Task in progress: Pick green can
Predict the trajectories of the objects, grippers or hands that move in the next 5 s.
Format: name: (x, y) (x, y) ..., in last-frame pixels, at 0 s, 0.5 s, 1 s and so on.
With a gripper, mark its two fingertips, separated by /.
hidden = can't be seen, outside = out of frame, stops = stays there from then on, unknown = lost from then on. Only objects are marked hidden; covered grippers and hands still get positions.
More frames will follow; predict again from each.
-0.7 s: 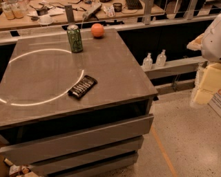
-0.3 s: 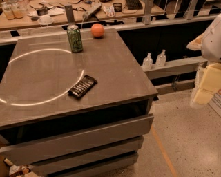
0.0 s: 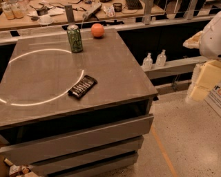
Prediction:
robot gripper: (190, 102)/(184, 45) (160, 79)/(164, 33) (148, 71)/(156, 29) (143, 69)/(153, 28) (132, 66)/(150, 28) (112, 62)/(130, 33) (96, 60)/(112, 33) (81, 55)/(96, 30) (73, 52)/(86, 30) (67, 48)/(75, 32) (66, 42)/(71, 32)

